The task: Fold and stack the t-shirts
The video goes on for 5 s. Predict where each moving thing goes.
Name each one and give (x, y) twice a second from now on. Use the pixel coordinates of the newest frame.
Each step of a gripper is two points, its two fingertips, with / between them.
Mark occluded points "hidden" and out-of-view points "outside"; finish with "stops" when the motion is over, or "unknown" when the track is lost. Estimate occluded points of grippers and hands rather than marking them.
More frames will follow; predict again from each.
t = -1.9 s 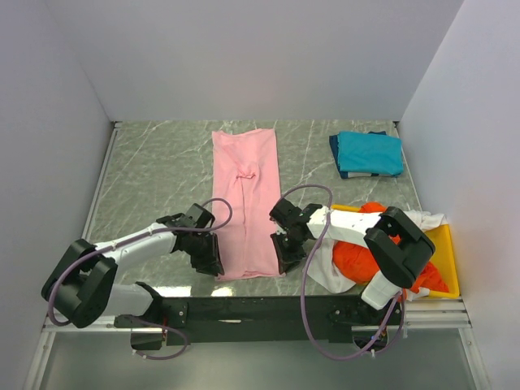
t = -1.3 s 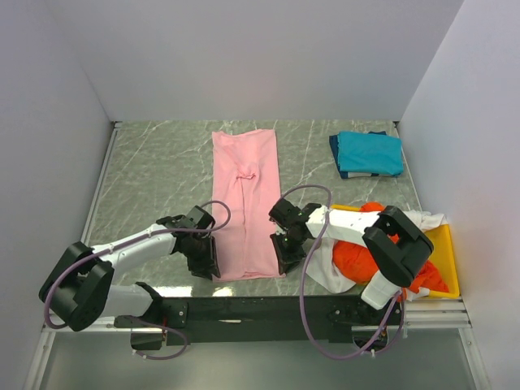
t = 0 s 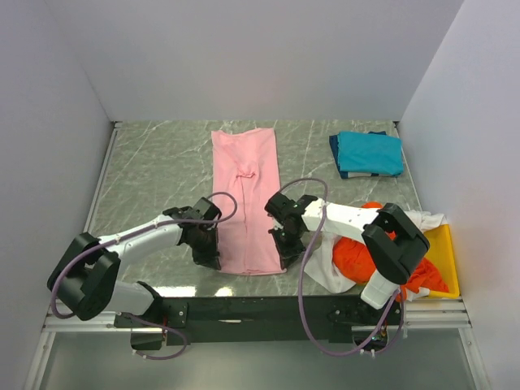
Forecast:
pink t-shirt: (246, 201) (246, 189) (245, 181) (245, 175) (245, 172) stops
robot's left gripper: (219, 268)/(219, 268) (220, 240)/(220, 240) (216, 211)/(216, 211) (218, 186)/(218, 186) (218, 175)/(218, 175) (205, 171)/(222, 164) (201, 182)/(216, 175) (201, 204)/(217, 198) (203, 213)/(219, 206) (203, 214)/(217, 208) (207, 213)/(216, 209)
robot's right gripper: (283, 267)/(283, 267) (282, 244)/(282, 244) (277, 208)/(277, 208) (273, 183)/(273, 183) (273, 172)/(273, 172) (261, 161)/(281, 162) (266, 169)/(284, 170) (273, 201)/(287, 202) (275, 207)/(286, 209) (278, 208)/(282, 208) (279, 209)/(281, 209)

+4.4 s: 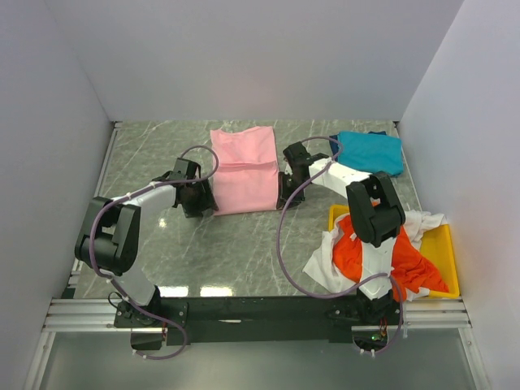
pink t-shirt: (245, 171) (245, 171) (245, 171) (245, 171) (245, 176) (249, 197) (251, 217) (253, 225) (252, 220) (252, 216) (253, 214)
robot's left gripper: (203, 214)/(218, 208) (206, 213)/(216, 209) (212, 212)/(219, 209) (219, 212)/(220, 211) (216, 215)/(216, 215) (209, 225)/(209, 225) (205, 234)/(205, 234) (212, 219)/(212, 219) (211, 204)/(211, 204) (215, 197)/(215, 197) (218, 193)/(218, 193)
robot's right gripper: (277, 208)/(283, 208) (279, 209)/(281, 209) (279, 209)/(281, 209) (280, 209)/(280, 209) (283, 207)/(283, 207) (286, 225)/(286, 225) (290, 243)/(290, 243) (295, 224)/(295, 224) (289, 201)/(289, 201) (288, 196)/(288, 196) (287, 191)/(287, 191)

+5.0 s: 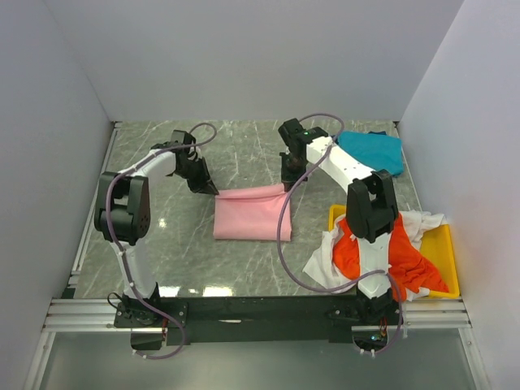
pink t-shirt: (253, 214) (253, 212) (253, 212) (253, 212) (253, 212) (253, 212) (257, 207) (275, 192) (307, 176) (327, 160) (333, 153)
robot's left gripper: (218, 193)/(218, 193) (201, 188)/(217, 180) (201, 207)/(217, 200) (209, 214)/(221, 209) (213, 214)/(220, 211) (217, 213)/(224, 210) (217, 212)/(230, 207) (209, 211)/(224, 205) (207, 212)/(222, 205) (207, 214)/(222, 207) (207, 216)/(221, 209)
robot's right gripper: (287, 190)/(287, 190) (274, 177)/(292, 179) (284, 199)/(300, 203) (285, 214)/(299, 221) (282, 214)/(294, 221) (275, 213)/(285, 218) (280, 213)/(280, 213) (297, 186)/(297, 186) (329, 169)/(329, 169) (348, 150)/(348, 150) (352, 141)/(352, 141)

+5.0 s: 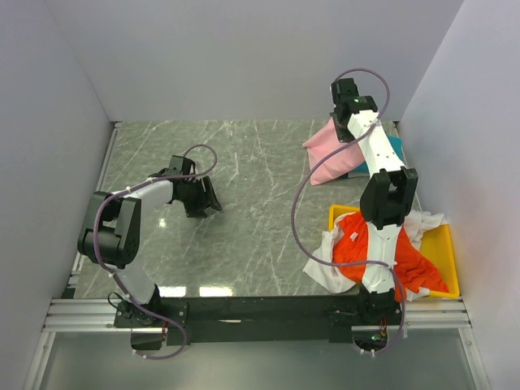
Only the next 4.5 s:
pink t-shirt: (334, 152) (344, 140) (353, 129) (361, 136) (365, 146) (367, 149) stops
robot's left gripper: (207, 216)/(221, 209) (207, 216)/(221, 210) (208, 217)/(222, 210) (211, 218)/(224, 211) (211, 218)/(225, 211) (211, 219)/(225, 213) (206, 204)/(221, 198) (196, 187)/(212, 181) (188, 188)/(204, 181) (185, 188)/(202, 182)
robot's right gripper: (352, 141)/(352, 141) (357, 131)/(357, 131) (365, 121)/(365, 121) (372, 131)/(372, 131) (379, 141)/(379, 141) (385, 142)/(404, 143) (391, 139)/(416, 144) (363, 138)/(390, 143) (301, 195)/(321, 200) (297, 199)/(317, 204)

